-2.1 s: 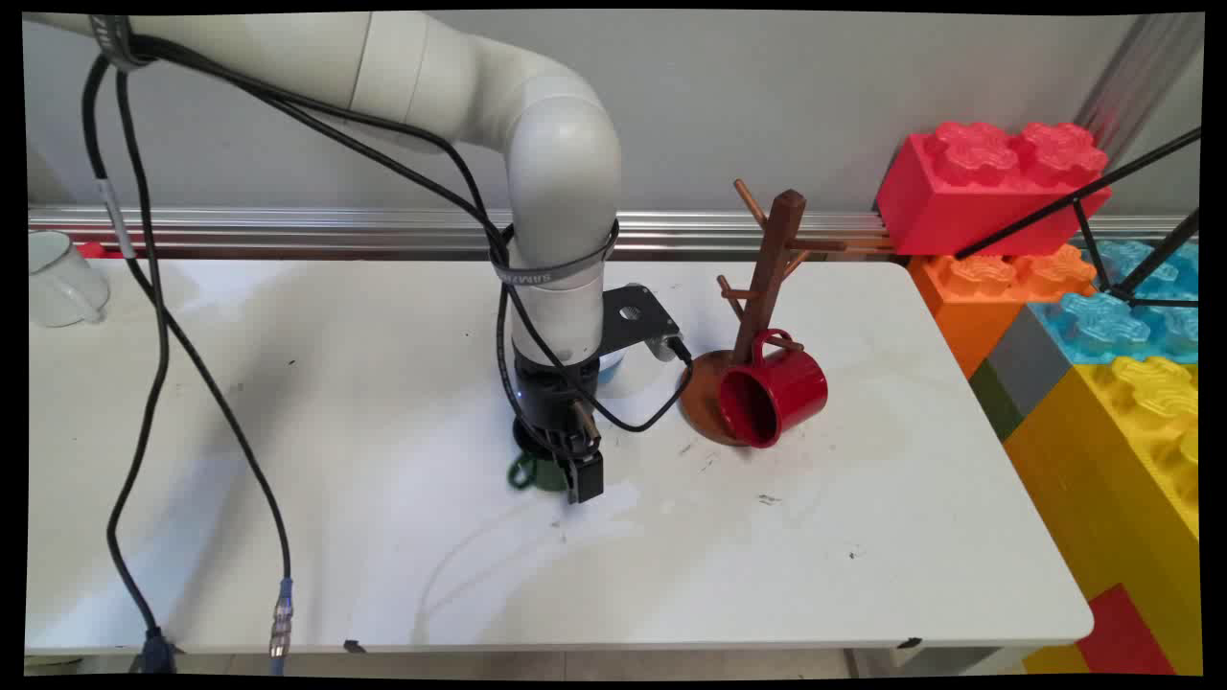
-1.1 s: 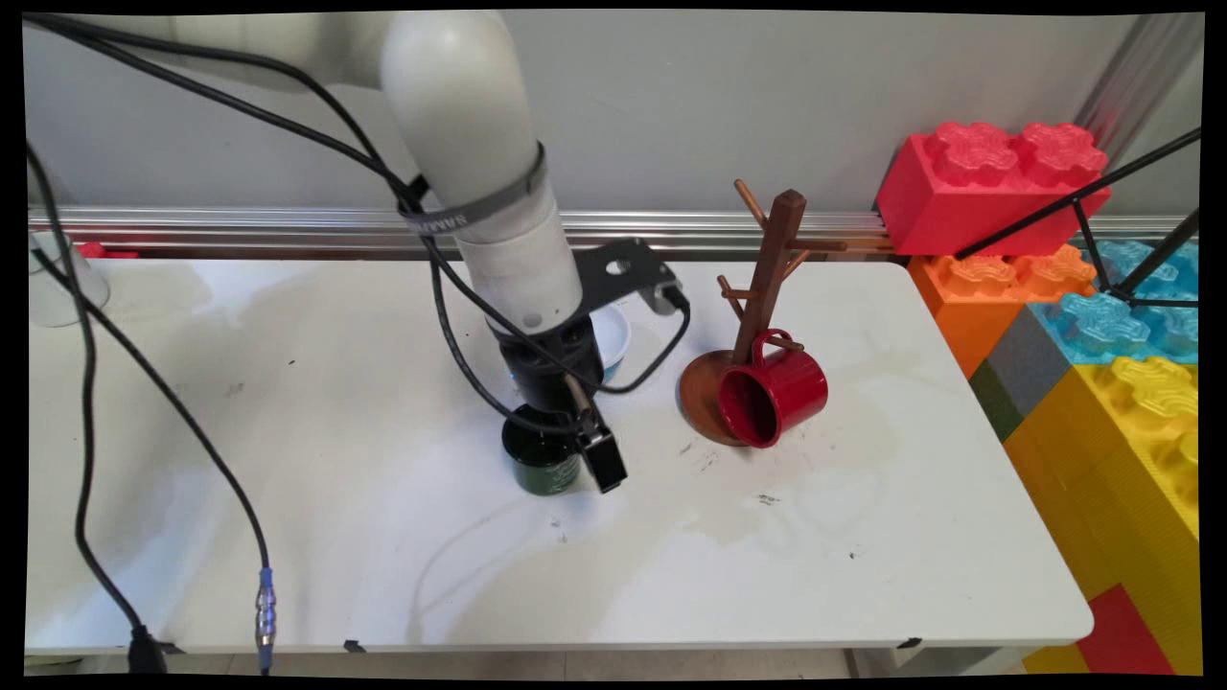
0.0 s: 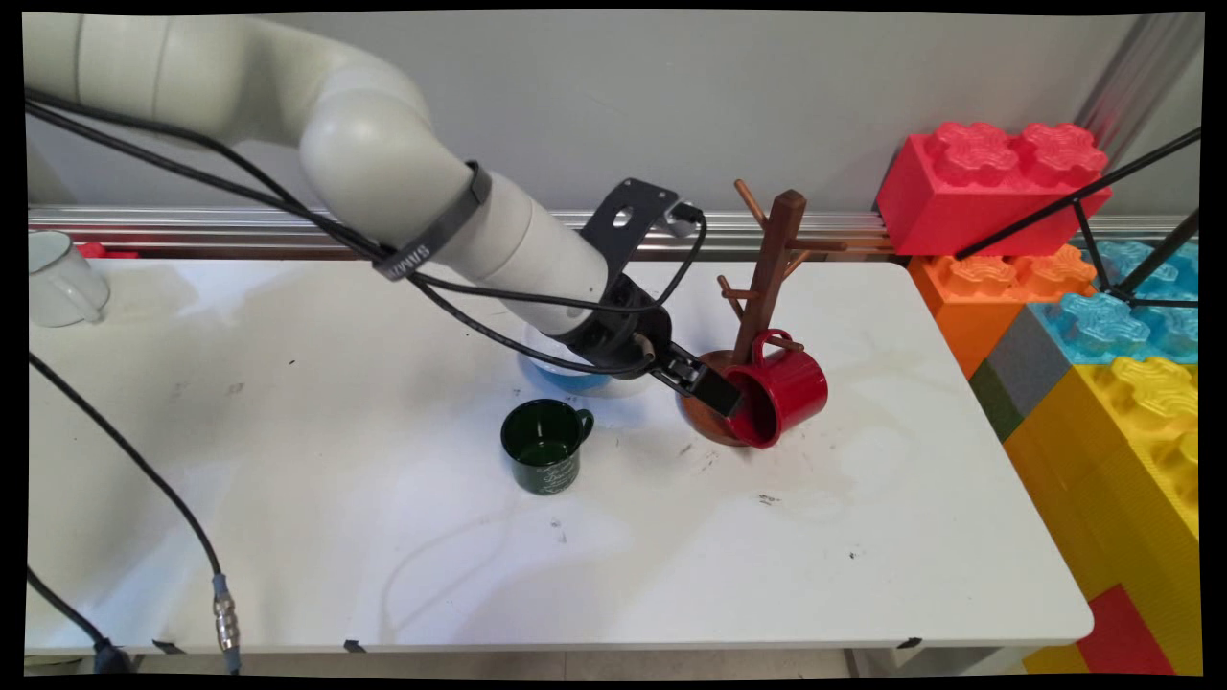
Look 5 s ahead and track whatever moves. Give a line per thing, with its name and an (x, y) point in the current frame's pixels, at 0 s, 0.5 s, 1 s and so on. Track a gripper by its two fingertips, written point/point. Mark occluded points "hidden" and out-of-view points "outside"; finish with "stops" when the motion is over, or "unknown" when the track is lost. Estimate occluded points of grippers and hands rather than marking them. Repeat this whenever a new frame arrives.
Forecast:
red mug: (774, 395) (774, 395) (774, 395) (774, 395) (775, 395) (776, 395) (778, 395) (785, 394) (791, 393) (803, 397) (826, 411)
robot gripper: (734, 410)/(704, 364) (767, 416)/(736, 371) (785, 418)/(753, 374) (803, 417)/(770, 374) (813, 412)/(782, 377) (808, 407)/(789, 387) (805, 402)/(795, 394) (811, 400)/(802, 392) (817, 398)/(809, 390) (829, 402)/(821, 395) (854, 420)/(845, 411)

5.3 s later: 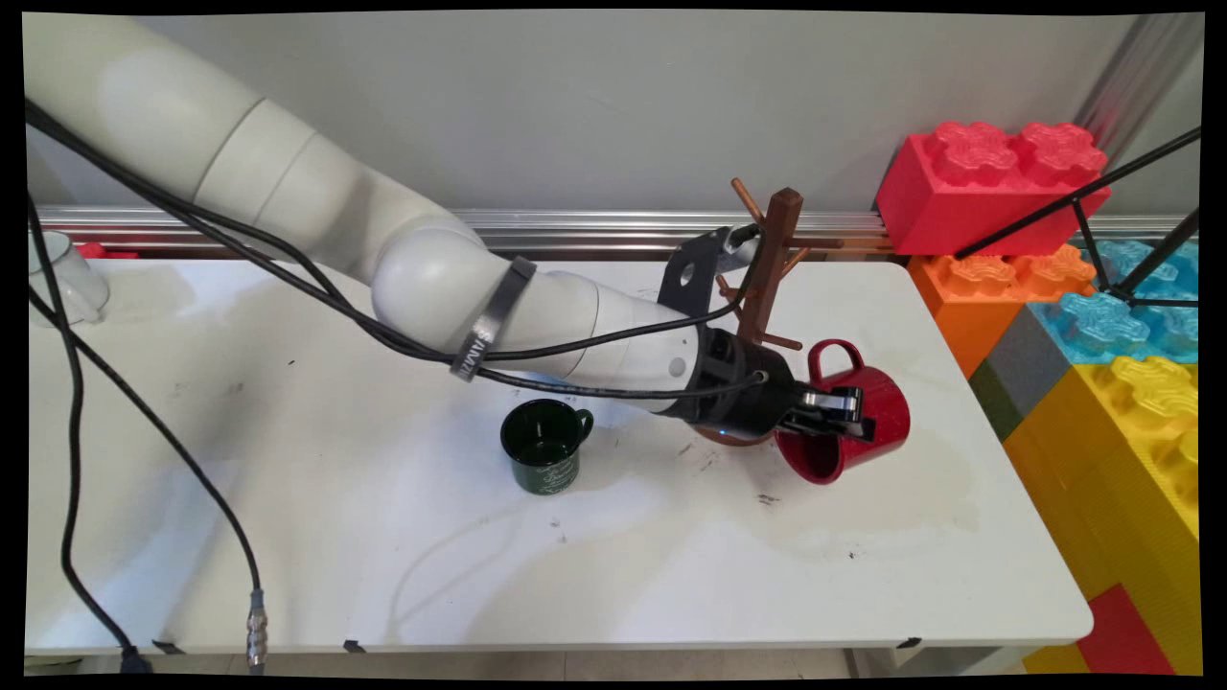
red mug: (842, 420) (816, 429) (784, 428) (754, 416) (708, 416) (664, 424) (641, 441) (630, 466) (627, 480) (623, 492) (618, 501)
robot gripper: (870, 431)/(861, 422) (843, 447)/(834, 437) (811, 449)/(801, 439) (779, 437)/(770, 428) (735, 440)/(725, 430) (692, 450)/(683, 441) (670, 472)/(660, 463) (659, 499)/(650, 491) (658, 512)/(649, 505) (656, 524)/(647, 516) (652, 531)/(643, 523)

